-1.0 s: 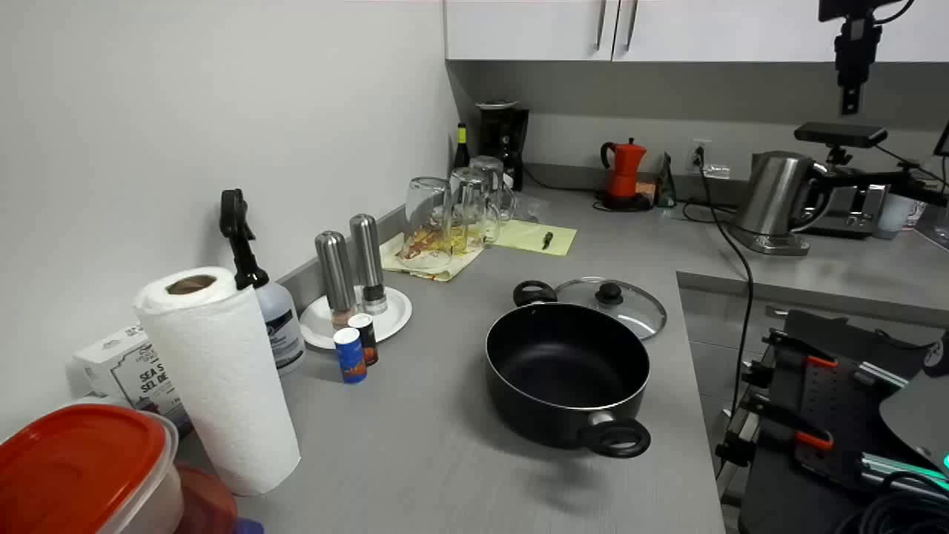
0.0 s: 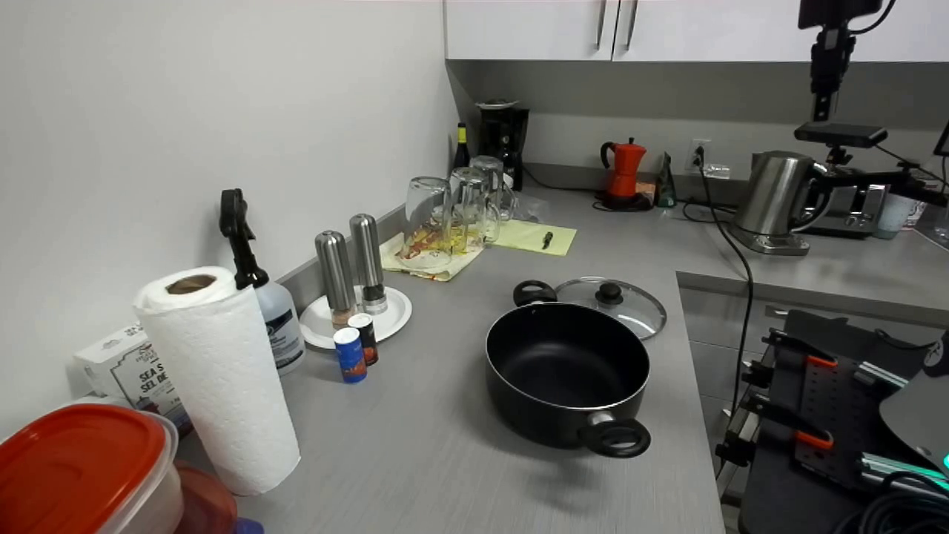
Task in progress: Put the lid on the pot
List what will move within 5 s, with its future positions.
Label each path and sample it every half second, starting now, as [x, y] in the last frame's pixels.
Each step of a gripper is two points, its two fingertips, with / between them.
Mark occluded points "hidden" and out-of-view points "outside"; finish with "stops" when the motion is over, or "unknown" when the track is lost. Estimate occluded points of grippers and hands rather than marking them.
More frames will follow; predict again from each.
glass lid with black knob: [608, 309] [608, 309] [608, 309] [608, 309] [608, 309] [608, 309] [608, 309] [608, 309] [608, 309] [612, 289] [618, 262]
gripper: [826, 115]/[820, 125] [761, 150]/[751, 162] [702, 187]/[688, 200] [660, 222]/[644, 237] [640, 249]/[622, 264] [630, 267]/[611, 281] [620, 274]/[601, 288] [619, 279]/[599, 293] [621, 281]/[601, 295] [614, 289]/[604, 296] [614, 278]/[603, 285]

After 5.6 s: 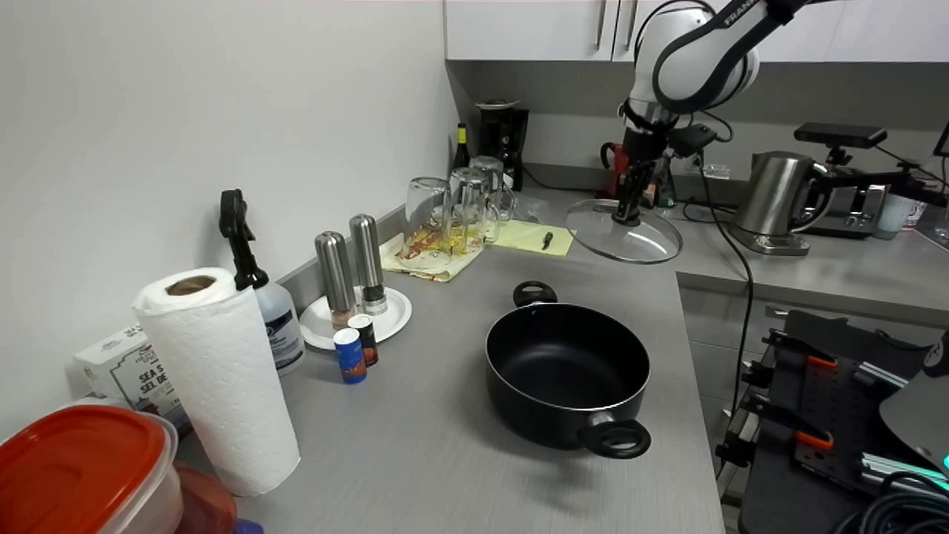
glass lid with black knob: [624, 230] [614, 235] [604, 241] [597, 260] [593, 303] [578, 325] [569, 337] [568, 341] [567, 345] [572, 350] [580, 355]
gripper: [631, 212]/[621, 218] [626, 174]/[621, 183] [605, 190]/[606, 201] [595, 226]/[600, 241] [587, 267]/[595, 285] [572, 288]/[580, 306] [562, 303]/[570, 321] [557, 309]/[565, 327] [557, 310]/[564, 327] [564, 314]/[573, 332] [572, 319]/[584, 338]

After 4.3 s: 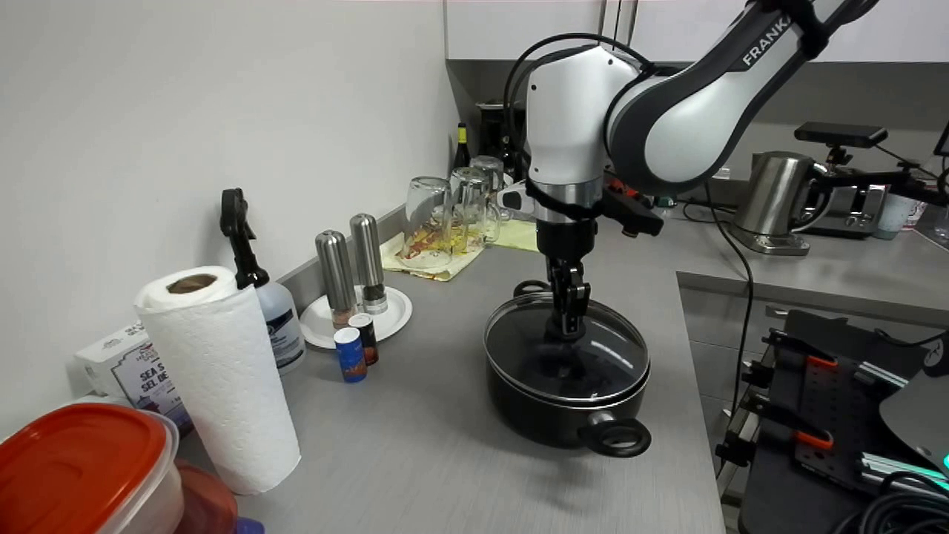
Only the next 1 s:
gripper: [559, 311]/[567, 329] [570, 318]/[581, 337] [570, 311]/[588, 338]

